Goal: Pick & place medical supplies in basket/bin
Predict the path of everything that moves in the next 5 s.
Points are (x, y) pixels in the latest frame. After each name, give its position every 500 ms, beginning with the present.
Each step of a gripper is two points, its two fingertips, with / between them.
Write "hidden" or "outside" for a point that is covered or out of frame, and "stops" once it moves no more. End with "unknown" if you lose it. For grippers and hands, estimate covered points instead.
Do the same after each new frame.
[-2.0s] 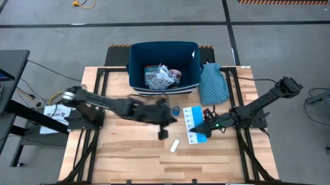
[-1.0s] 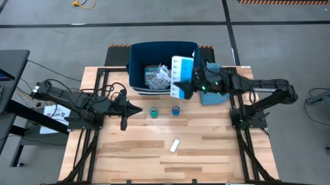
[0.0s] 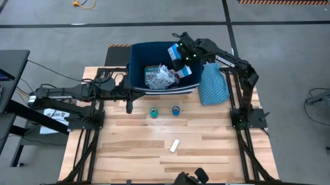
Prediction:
blue and white box: (179, 61) (178, 67) (178, 71) (180, 74) (183, 75) (185, 75) stops
robot's left gripper: (146, 93)/(146, 93) (146, 94)/(146, 94) (146, 94)/(146, 94) (146, 95)/(146, 95) (146, 97)/(146, 97) (146, 99)/(146, 99) (145, 106)/(145, 106) (141, 122)/(141, 122) (137, 137)/(137, 137) (134, 139)/(134, 139) (134, 140)/(134, 140)
robot's right gripper: (177, 66)/(180, 65) (176, 73)/(179, 71) (175, 75)/(179, 71) (172, 74)/(178, 69) (168, 63)/(174, 57) (172, 84)/(176, 74) (176, 114)/(176, 103) (175, 139)/(172, 128) (171, 149)/(167, 139) (176, 152)/(171, 143) (176, 151)/(172, 143)

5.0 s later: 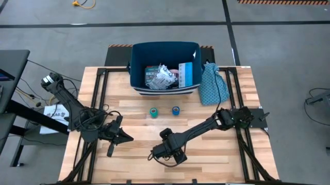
small white gauze roll: hidden hidden hidden hidden (148, 62) (144, 56) (145, 64) hidden hidden hidden hidden
robot's left gripper: (134, 140)/(134, 140) (134, 140)/(134, 140) (134, 139)/(134, 139) (134, 138)/(134, 138) (136, 127)/(136, 127) (137, 114)/(137, 114) (136, 108)/(136, 108) (136, 109)/(136, 109) (137, 111)/(137, 111) (137, 113)/(137, 113) (138, 109)/(138, 109)
robot's right gripper: (176, 151)/(172, 143) (177, 147)/(175, 143) (181, 143)/(180, 142) (166, 120)/(165, 118) (153, 43)/(155, 41) (142, 60)/(143, 59) (142, 64)/(144, 62) (144, 68)/(149, 62) (166, 59)/(171, 51) (187, 76)/(191, 68) (183, 102)/(187, 96)

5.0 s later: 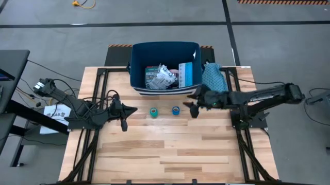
blue bandage roll: (176, 110) (176, 110) (176, 110) (176, 110) (176, 110) (176, 110) (176, 110) (175, 110) (169, 109) (163, 99) (169, 77)
robot's right gripper: (183, 102)/(187, 96) (178, 113)/(182, 107) (178, 113)/(183, 106) (178, 118)/(184, 109) (177, 121)/(183, 113) (175, 116)/(182, 108) (172, 114)/(179, 107) (174, 112)/(178, 108) (167, 113)/(169, 110) (157, 103)/(159, 100) (164, 84)/(166, 80)

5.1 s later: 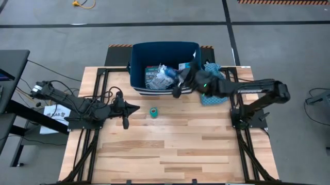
blue bandage roll: (170, 72) (174, 64) (176, 61) (176, 65) stops
robot's left gripper: (140, 107)/(140, 107) (143, 95)/(143, 95) (143, 88)/(143, 88) (143, 86)/(143, 86) (146, 87)/(146, 87) (147, 98)/(147, 98) (141, 120)/(140, 123) (143, 117)/(145, 123) (144, 118)/(146, 124) (144, 115)/(146, 121) (142, 112)/(145, 118)
robot's right gripper: (168, 75)/(170, 71) (177, 58)/(179, 54) (175, 63)/(177, 60) (173, 65)/(176, 59) (172, 65)/(175, 57) (174, 71)/(178, 61) (170, 99)/(173, 89) (169, 118)/(174, 108) (168, 132)/(172, 122) (164, 132)/(169, 122) (164, 131)/(168, 121)

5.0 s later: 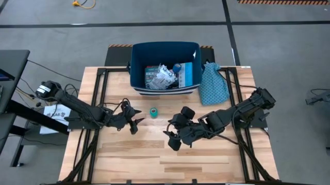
green bandage roll: (154, 113) (154, 113) (154, 113) (154, 113) (154, 113) (154, 112) (155, 112) (157, 114) (158, 114) (156, 108) (152, 86)
robot's left gripper: (142, 112)/(145, 118) (149, 117)/(151, 125) (147, 117)/(151, 124) (149, 112)/(152, 119) (151, 111)/(154, 118) (153, 109)/(156, 117) (154, 108)/(157, 115) (157, 111)/(158, 115) (161, 115)/(161, 120) (157, 107)/(157, 112) (154, 86)/(155, 92)
robot's right gripper: (164, 131)/(168, 121) (165, 129)/(169, 120) (167, 130)/(171, 120) (167, 129)/(171, 120) (168, 129)/(172, 120) (168, 129)/(172, 120) (168, 129)/(173, 119) (168, 128)/(173, 119) (170, 130)/(173, 120) (176, 115)/(179, 105) (175, 104)/(179, 94)

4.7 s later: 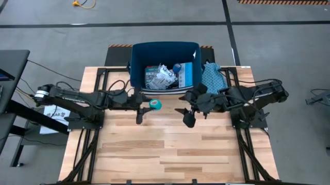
green bandage roll: (155, 104) (151, 73) (154, 64) (150, 66) (145, 68) stops
robot's left gripper: (156, 102)/(157, 108) (151, 72)/(153, 78) (152, 60)/(154, 66) (148, 55)/(153, 64) (151, 60)/(154, 69) (157, 69)/(157, 77) (150, 61)/(150, 73) (129, 78)/(129, 90) (125, 92)/(126, 103) (125, 100)/(124, 110) (128, 104)/(127, 113)
robot's right gripper: (176, 109)/(179, 99) (176, 98)/(180, 88) (178, 77)/(181, 68) (181, 69)/(184, 60) (184, 69)/(186, 61) (181, 75)/(181, 67) (185, 74)/(184, 66) (204, 80)/(204, 71) (209, 95)/(208, 86) (206, 105)/(206, 96) (208, 115)/(206, 107)

